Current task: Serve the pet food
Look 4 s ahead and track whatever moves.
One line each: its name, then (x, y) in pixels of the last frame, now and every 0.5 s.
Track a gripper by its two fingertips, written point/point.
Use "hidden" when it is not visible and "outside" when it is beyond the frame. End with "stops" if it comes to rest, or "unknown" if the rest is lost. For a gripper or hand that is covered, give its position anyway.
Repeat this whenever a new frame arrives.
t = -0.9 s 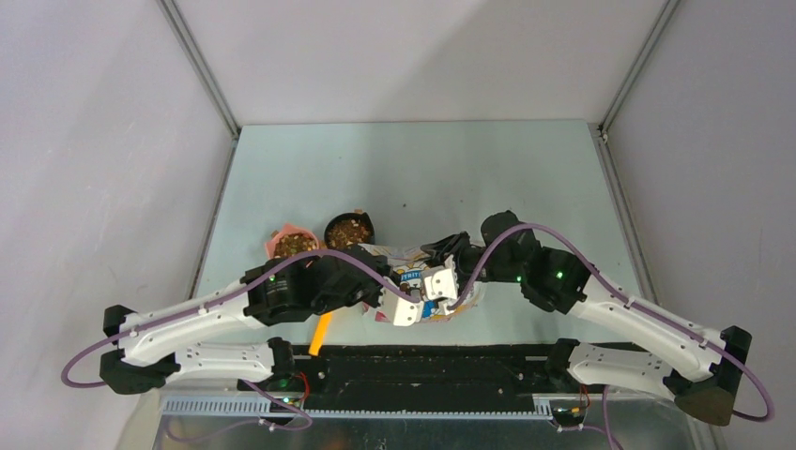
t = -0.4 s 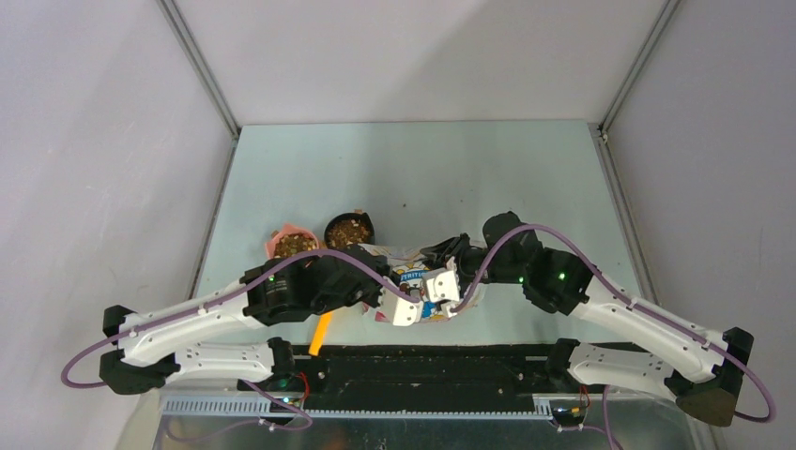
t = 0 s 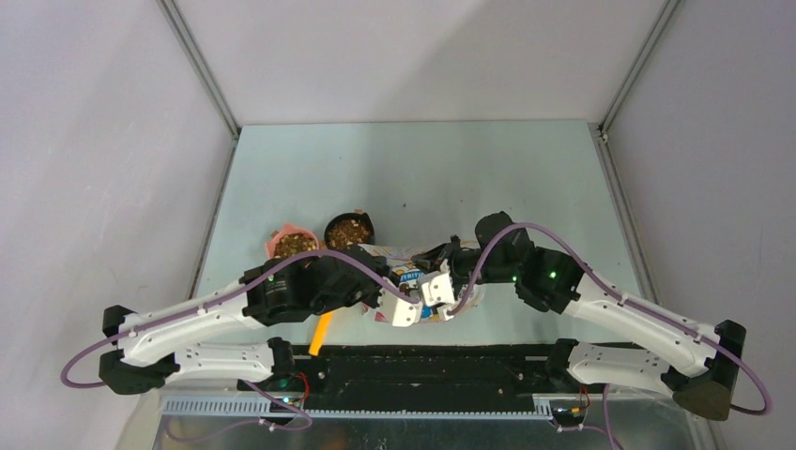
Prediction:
robot's left gripper: (384, 259)/(384, 259) (383, 260)/(383, 260) (376, 263)/(376, 263) (369, 239)/(366, 269) (364, 255)/(364, 255) (369, 199)/(379, 248) (284, 141)/(334, 145) (240, 242)/(272, 217) (235, 253)/(263, 225)
robot's right gripper: (412, 260)/(411, 259) (409, 264)/(406, 251) (394, 261)/(394, 261) (398, 260)/(398, 260) (403, 260)/(403, 258) (424, 276)/(424, 229) (521, 158)/(559, 155) (560, 198)/(589, 219) (575, 199)/(607, 220)

